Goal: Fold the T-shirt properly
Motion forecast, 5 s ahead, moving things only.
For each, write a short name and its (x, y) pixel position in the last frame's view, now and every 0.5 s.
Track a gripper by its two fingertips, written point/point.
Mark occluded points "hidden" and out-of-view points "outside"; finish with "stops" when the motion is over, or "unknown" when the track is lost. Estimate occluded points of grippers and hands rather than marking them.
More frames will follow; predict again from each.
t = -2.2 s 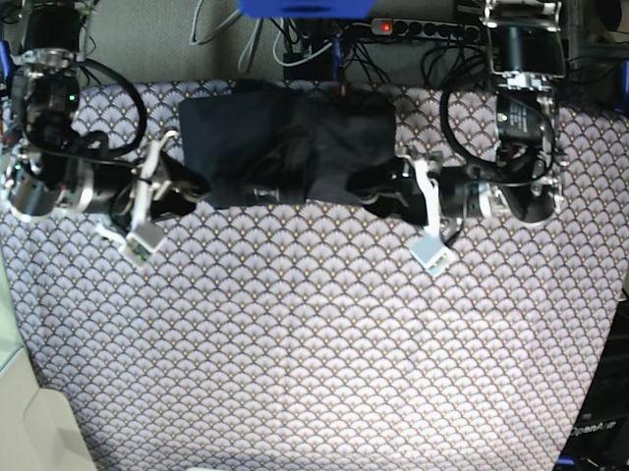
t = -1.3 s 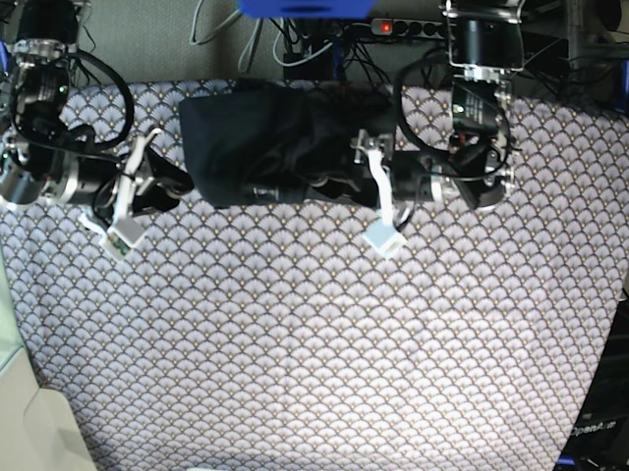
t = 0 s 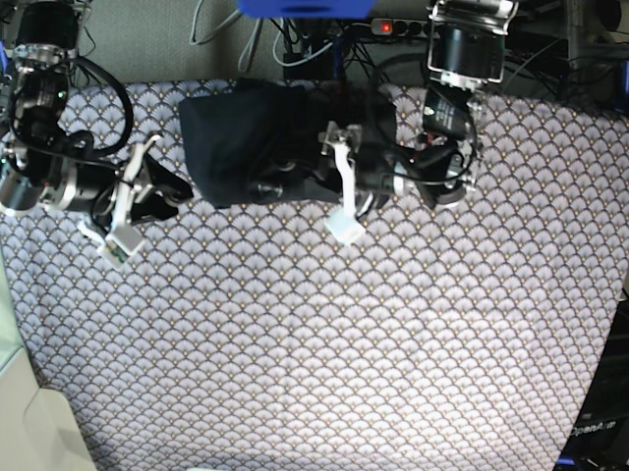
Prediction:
black T-shirt: (286, 145) (287, 149) (300, 151) (317, 151) (322, 151) (322, 151) (322, 150) (318, 147) (320, 149) stops
robot's left gripper: (284, 168)/(270, 153) (286, 167)/(285, 166) (327, 183)/(326, 182) (380, 165)/(379, 164) (385, 178)/(384, 177) (379, 175)/(378, 174) (378, 175)/(377, 175) (377, 175)/(377, 174) (379, 179)/(378, 178) (379, 182)/(378, 182) (374, 181)/(373, 180)
robot's right gripper: (189, 196)/(176, 210) (189, 194)/(176, 208) (199, 195)/(186, 209) (207, 195)/(194, 209) (235, 187)/(223, 201) (281, 183)/(278, 186) (277, 167)/(274, 169) (275, 138)/(273, 139) (278, 134)/(276, 135) (291, 146)/(289, 149) (278, 191)/(276, 194)

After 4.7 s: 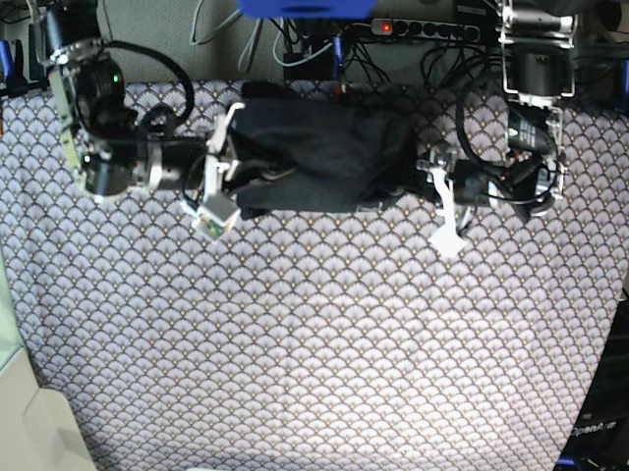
black T-shirt: (318, 152) (318, 152) (318, 152) (316, 153) (317, 152) (316, 152) (315, 152) (314, 152) (311, 154) (298, 164) (292, 177)
robot's left gripper: (379, 182)/(378, 181) (374, 181)/(373, 180) (374, 181)/(373, 180) (379, 193)/(371, 188) (432, 206)/(418, 200) (424, 149)/(424, 149) (383, 99)/(383, 99) (394, 78)/(394, 78) (352, 93)/(351, 93) (335, 134)/(335, 134) (331, 164)/(331, 164)
robot's right gripper: (287, 167)/(285, 171) (271, 195)/(269, 197) (257, 189)/(255, 191) (256, 202)/(254, 206) (239, 206)/(237, 210) (169, 191)/(166, 193) (171, 164)/(169, 166) (186, 164)/(183, 166) (192, 164)/(189, 166) (195, 152)/(192, 154) (197, 154)/(194, 156)

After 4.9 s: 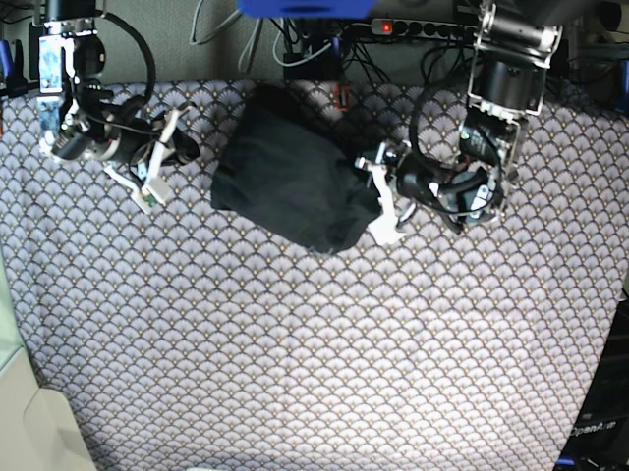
black T-shirt: (293, 175) (287, 185) (290, 187) (293, 186) (293, 186) (299, 182) (305, 180) (307, 180) (309, 180) (304, 184) (300, 186)
robot's left gripper: (335, 158)/(335, 158) (321, 191)/(321, 191) (340, 195)/(340, 195) (374, 198)/(374, 198) (359, 198)/(359, 198) (370, 206)/(370, 206) (366, 226)/(366, 227) (378, 249)/(377, 249) (381, 205)/(381, 206) (363, 223)/(363, 223) (340, 240)/(340, 240)
robot's right gripper: (197, 154)/(194, 156) (198, 153)/(195, 155) (249, 127)/(247, 129) (208, 135)/(205, 137) (172, 200)/(169, 202) (217, 188)/(215, 191) (256, 149)/(254, 151) (255, 131)/(253, 133) (227, 153)/(225, 155) (246, 139)/(244, 142) (251, 125)/(249, 128)

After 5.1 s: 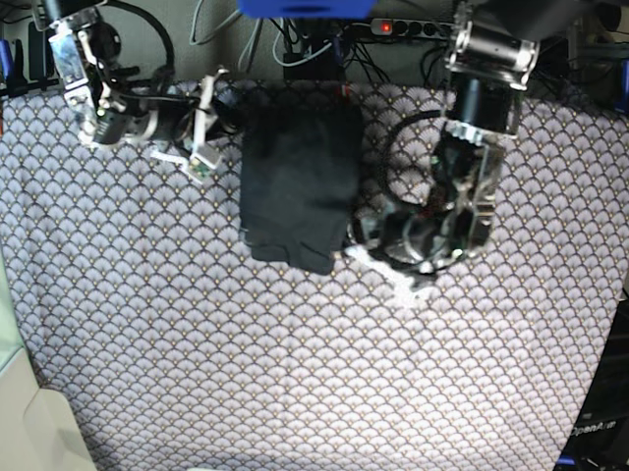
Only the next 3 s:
robot's left gripper: (353, 238)/(353, 238) (404, 185)/(404, 185) (414, 100)/(414, 100) (427, 47)/(426, 47) (428, 7)/(428, 7) outside (400, 3)/(399, 3)
robot's right gripper: (243, 123)/(241, 126) (199, 119)/(197, 121) (144, 60)/(142, 62) outside outside outside outside

